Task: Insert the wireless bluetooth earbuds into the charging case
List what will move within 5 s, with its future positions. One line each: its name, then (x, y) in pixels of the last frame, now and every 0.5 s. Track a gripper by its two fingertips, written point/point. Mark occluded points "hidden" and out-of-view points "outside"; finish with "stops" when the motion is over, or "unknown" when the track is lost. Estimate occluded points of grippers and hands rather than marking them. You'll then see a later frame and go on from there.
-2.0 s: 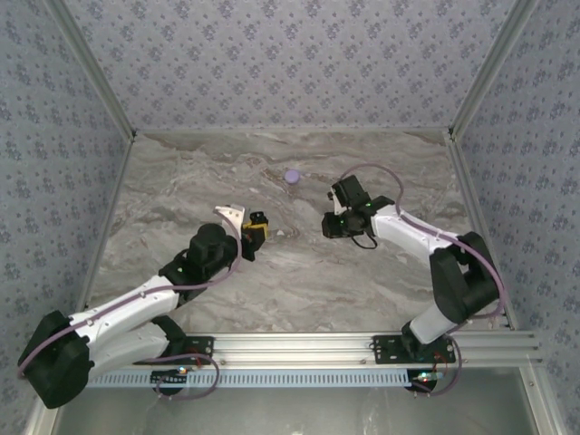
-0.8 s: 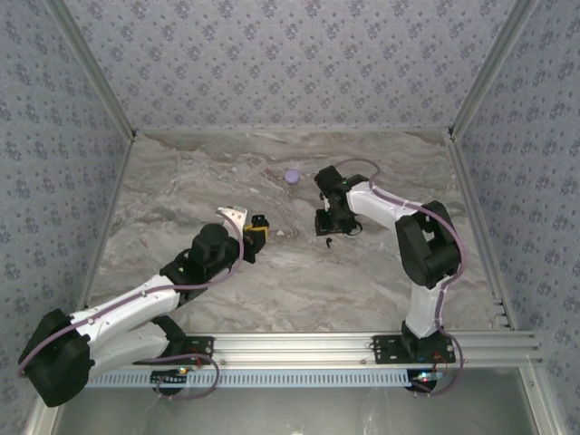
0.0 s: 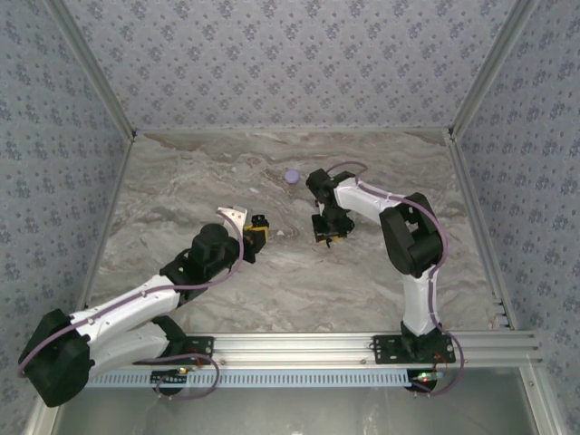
black charging case: (258, 221) (258, 221) (259, 222) (260, 222) (266, 221) (273, 220) (280, 218) (292, 211) (297, 205) stops
black earbud: (328, 242) (328, 242) (329, 242) (327, 241) (319, 230) (314, 224) hidden hidden hidden hidden hidden
robot's left gripper: (260, 228)/(264, 229) (260, 228)/(264, 229) (260, 228)/(264, 229) (261, 229)/(265, 231) (269, 231)/(273, 232) (276, 226)/(279, 227) (281, 227)/(284, 228) (295, 217)/(298, 219) (302, 210)/(305, 212) stops
robot's right gripper: (323, 240)/(333, 239) (324, 241)/(333, 240) (324, 241)/(333, 240) (327, 241)/(333, 240) (319, 229)/(325, 229) (306, 212)/(311, 212) (299, 199)/(304, 198) (294, 193)/(299, 192) stops

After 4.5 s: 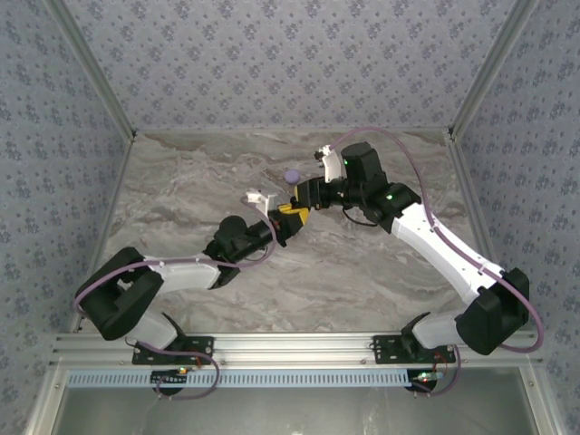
robot's right gripper: (295, 191)/(300, 190) (296, 192)/(301, 191) (296, 194)/(301, 193) (297, 194)/(302, 193) (299, 195)/(304, 193) (299, 196)/(305, 194) (299, 198)/(306, 195) (300, 199)/(306, 197) (301, 199)/(306, 197) (298, 202)/(308, 198) (297, 204)/(312, 198)

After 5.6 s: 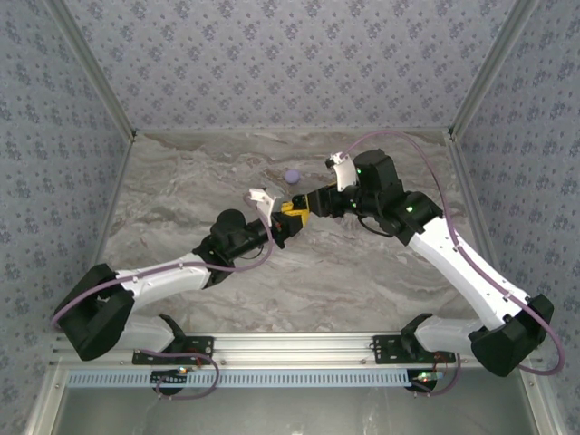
robot's right gripper: (308, 198)/(320, 193) (311, 201)/(316, 199) (306, 200)/(314, 197) (308, 203)/(317, 200) (303, 205)/(314, 200) (298, 206)/(309, 201) (301, 204)/(308, 201) (300, 204)/(310, 200) (302, 204)/(310, 201) (302, 206)/(307, 204) (297, 209)/(308, 204)

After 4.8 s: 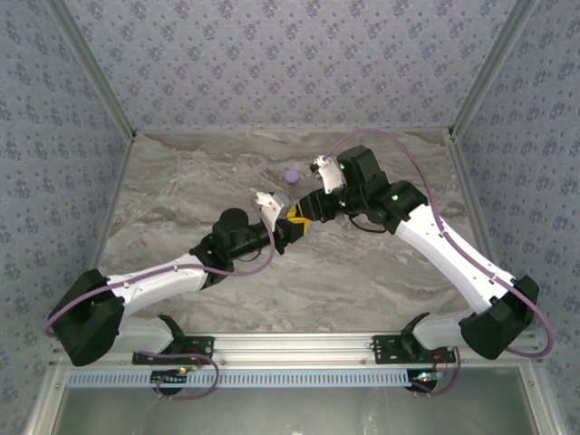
black charging case: (303, 209) (305, 209) (308, 212) (312, 213) (314, 214) (310, 209) (304, 199) hidden hidden (291, 216) (291, 216)
robot's left gripper: (305, 215)/(308, 219) (306, 214)/(309, 218) (309, 217)/(311, 221) (314, 220)/(316, 224) (315, 217)/(317, 222) (313, 215)/(315, 218) (295, 199)/(299, 200) (288, 216)/(292, 215) (289, 218)/(295, 217) (277, 218)/(296, 214) (246, 200)/(271, 198)
robot's right gripper: (300, 207)/(307, 204) (299, 206)/(314, 199) (327, 195)/(337, 194) (321, 203)/(323, 202) (317, 208)/(319, 207) (321, 205)/(325, 204) (347, 205)/(354, 205) (349, 207)/(356, 208) (350, 210)/(358, 210) (352, 212)/(363, 213) (366, 211)/(383, 212)

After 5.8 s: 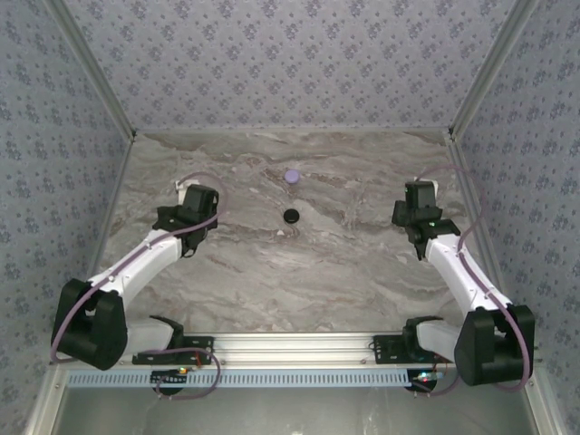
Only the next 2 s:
robot's left gripper: (169, 213)/(203, 210) (158, 221)/(191, 218) (168, 210)/(199, 209) (170, 210)/(201, 209) (166, 208)/(197, 206)
robot's right gripper: (403, 210)/(426, 214) (400, 213)/(423, 216) (392, 205)/(415, 206) (387, 208)/(411, 208) (384, 206)/(415, 207)

